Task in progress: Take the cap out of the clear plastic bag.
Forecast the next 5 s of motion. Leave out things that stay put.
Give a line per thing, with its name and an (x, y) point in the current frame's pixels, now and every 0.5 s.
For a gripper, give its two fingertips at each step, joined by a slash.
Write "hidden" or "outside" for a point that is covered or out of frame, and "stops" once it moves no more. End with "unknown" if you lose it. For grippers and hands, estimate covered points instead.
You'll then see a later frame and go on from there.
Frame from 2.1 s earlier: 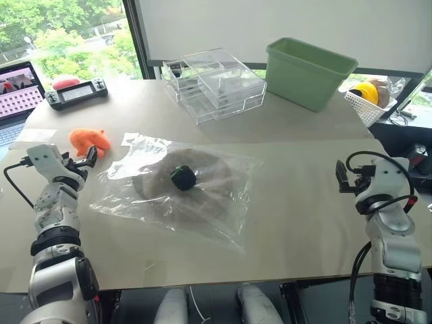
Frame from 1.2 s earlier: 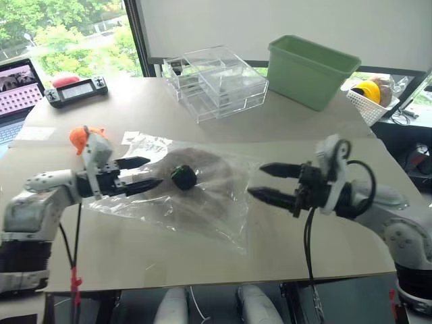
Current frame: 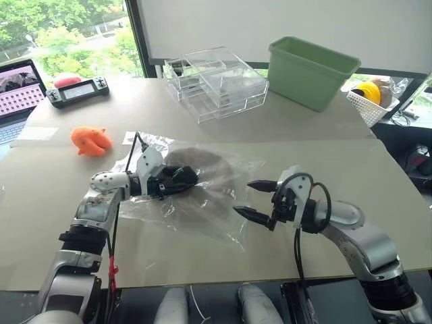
dark green toy vegetable: (184, 177) (156, 127) (27, 142) (52, 158) (62, 157) (62, 157) (61, 158) stops
clear plastic bag: (182, 188) (180, 188) (180, 188) (184, 187) (181, 187) (179, 187) (178, 188) (176, 188) (175, 187) stops
beige cap: (188, 184) (186, 184) (186, 184) (191, 183) (187, 184) (185, 184) (183, 184) (181, 185) (180, 184) stops
left gripper: (193, 185)/(186, 168) (163, 134)/(152, 118) (36, 140)/(21, 135) (63, 151)/(42, 150) (85, 155)/(63, 153) (101, 171)/(83, 163) (115, 188)/(100, 173) (128, 204)/(110, 179) (138, 214)/(118, 184) (142, 217)/(122, 187) (146, 220)/(126, 191)
right gripper: (233, 207)/(246, 184) (233, 209)/(246, 186) (235, 212)/(249, 189) (237, 210)/(252, 188) (230, 207)/(244, 184) (215, 207)/(229, 181) (199, 207)/(211, 180) (175, 215)/(188, 188) (171, 220)/(182, 195) (174, 219)/(183, 199) (176, 218)/(183, 203)

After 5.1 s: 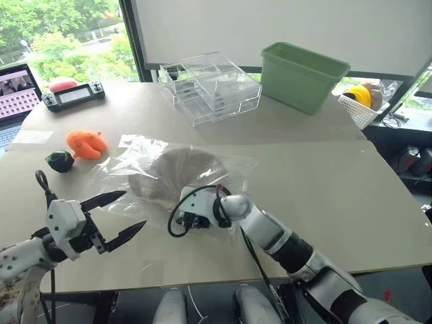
clear plastic bag: (173, 185) (185, 183) (198, 180) (204, 169) (209, 171) (215, 173) (219, 173) (221, 173) (223, 173) (224, 173) (229, 177)
beige cap: (178, 182) (190, 181) (206, 175) (211, 162) (222, 163) (230, 165) (232, 166) (233, 166) (233, 166) (234, 166) (238, 169)
left gripper: (147, 221)/(127, 192) (158, 214)/(139, 185) (168, 206)/(150, 178) (169, 203)/(152, 175) (172, 201)/(156, 174) (170, 184)/(157, 156) (166, 158)/(154, 128) (170, 161)/(164, 134) (173, 158)/(168, 137) (175, 155)/(173, 140) (173, 166)/(172, 159)
right gripper: (177, 217)/(184, 204) (200, 209)/(202, 203) (223, 199)/(223, 195) (232, 179)/(232, 175) (241, 183)/(243, 172) (237, 189)/(243, 171) (219, 193)/(233, 171) (221, 201)/(237, 181) (221, 206)/(238, 186) (221, 211)/(238, 190) (237, 219)/(255, 200)

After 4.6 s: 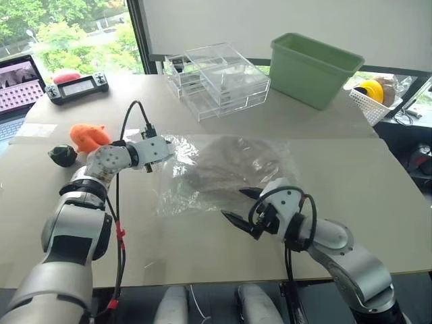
clear plastic bag: (225, 173) (230, 178) (239, 187) (243, 197) (251, 201) (262, 196) (265, 192) (263, 191) (264, 191) stops
beige cap: (234, 166) (239, 170) (244, 177) (247, 182) (252, 185) (258, 182) (260, 178) (258, 177) (260, 176) (262, 176) (263, 176)
left gripper: (173, 153)/(171, 142) (173, 169)/(173, 163) (187, 192)/(186, 188) (218, 208)/(217, 204) (245, 209)/(244, 205) (260, 184)/(259, 180) (267, 158)/(267, 155) (258, 160)/(259, 152) (230, 203)/(235, 174) (235, 207)/(237, 178) (243, 191)/(242, 179)
right gripper: (221, 211)/(238, 190) (241, 222)/(259, 203) (262, 214)/(281, 198) (286, 165)/(311, 147) (278, 166)/(300, 144) (243, 214)/(257, 190) (241, 222)/(258, 204) (240, 229)/(258, 212) stops

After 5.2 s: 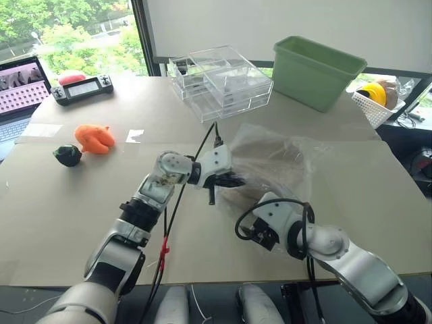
clear plastic bag: (267, 188) (270, 187) (270, 185) (270, 179) (267, 174) (259, 173) (261, 174) (267, 176) (260, 180) (257, 176) (255, 172)
beige cap: (263, 176) (266, 175) (265, 173) (264, 170) (259, 167) (254, 167) (256, 166) (258, 172) (253, 173) (254, 171) (254, 166)
left gripper: (246, 184)/(244, 180) (250, 180)/(250, 176) (247, 178)/(246, 175) (252, 173)/(250, 169) (251, 184)/(250, 180) (250, 196)/(249, 192) (243, 196)/(241, 192) (250, 186)/(250, 182) (234, 182)/(233, 178) (238, 179)/(237, 176) (238, 173)/(237, 169)
right gripper: (242, 228)/(258, 209) (243, 225)/(259, 208) (247, 215)/(263, 198) (250, 204)/(266, 183) (251, 197)/(263, 177) (251, 200)/(266, 183) (262, 202)/(276, 187) (265, 206)/(278, 188) (259, 209)/(267, 189) (269, 197)/(273, 185) (277, 180)/(279, 174)

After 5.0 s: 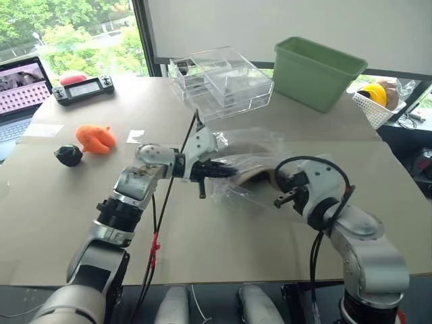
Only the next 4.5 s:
clear plastic bag: (255, 172) (254, 169) (260, 161) (277, 161) (272, 163) (259, 171) (231, 179) (219, 185) stops
beige cap: (254, 166) (256, 165) (248, 148) (314, 50) (317, 30) (349, 9) (291, 89) (256, 159) (254, 174) (252, 173)
left gripper: (238, 173)/(237, 169) (234, 170)/(234, 167) (238, 172)/(237, 169) (238, 177)/(237, 173) (239, 173)/(238, 170) (221, 172)/(220, 169) (184, 178)/(184, 174) (181, 184)/(181, 180) (189, 198)/(183, 174) (189, 196)/(179, 165)
right gripper: (277, 180)/(279, 174) (275, 178)/(277, 173) (278, 152)/(285, 144) (351, 93)/(360, 91) (335, 84)/(343, 85) (398, 25)/(404, 24) (327, 101)/(333, 97) (280, 185)/(281, 179) (275, 214)/(288, 198) (274, 212)/(297, 193)

